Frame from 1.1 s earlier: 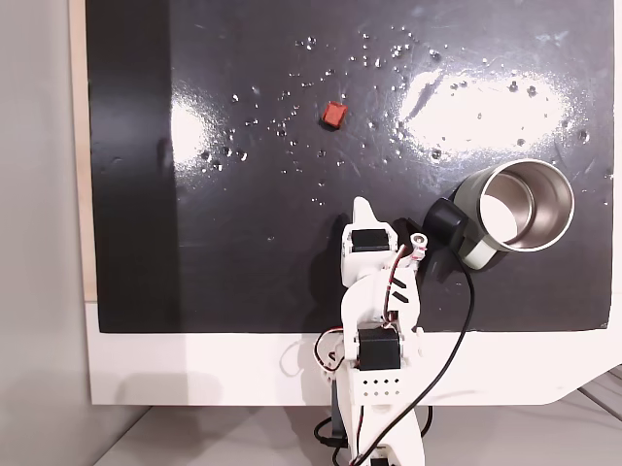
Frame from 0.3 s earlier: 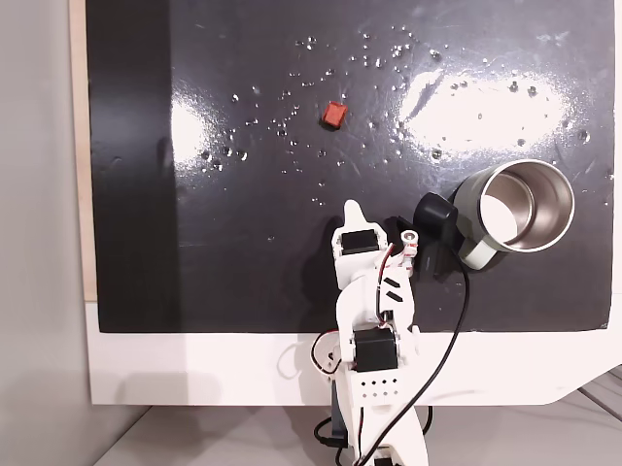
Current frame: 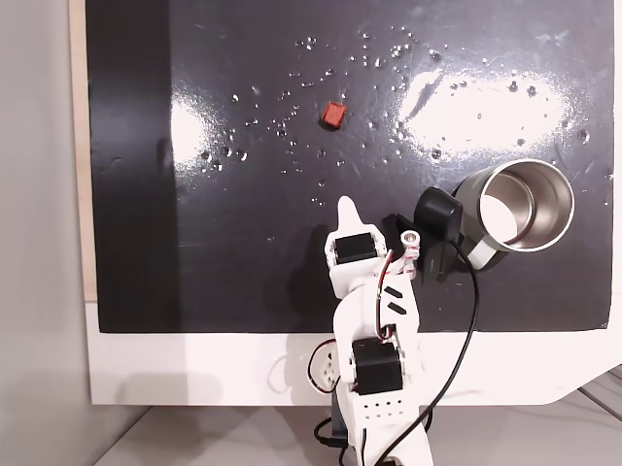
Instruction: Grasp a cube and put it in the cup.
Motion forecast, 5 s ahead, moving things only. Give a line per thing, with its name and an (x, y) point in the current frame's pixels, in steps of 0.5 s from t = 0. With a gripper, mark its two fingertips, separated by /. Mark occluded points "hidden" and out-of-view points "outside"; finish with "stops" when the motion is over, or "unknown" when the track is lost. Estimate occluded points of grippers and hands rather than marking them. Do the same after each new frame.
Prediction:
gripper: (351, 198)/(351, 198) (342, 157)/(342, 157) (318, 120)/(318, 120) (324, 107)/(324, 107) (338, 107)/(347, 77) (336, 118)/(352, 61) (337, 129)/(351, 76) (337, 133)/(349, 86) (337, 131)/(346, 96) (337, 131)/(341, 115) (334, 115)/(338, 98)

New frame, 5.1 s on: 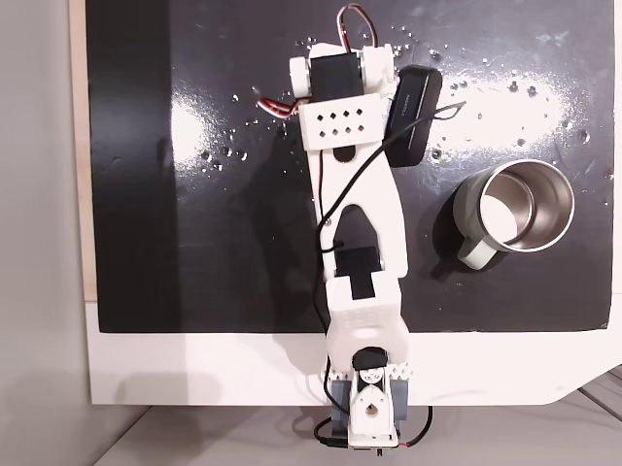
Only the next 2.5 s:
small red cube: hidden hidden (374, 67) (484, 116) (526, 188) (531, 222)
gripper: (330, 107)/(334, 89) (313, 84)/(317, 63) (354, 77)/(360, 56) (497, 126)/(511, 108) (532, 197)/(546, 181) (529, 235)/(542, 222)

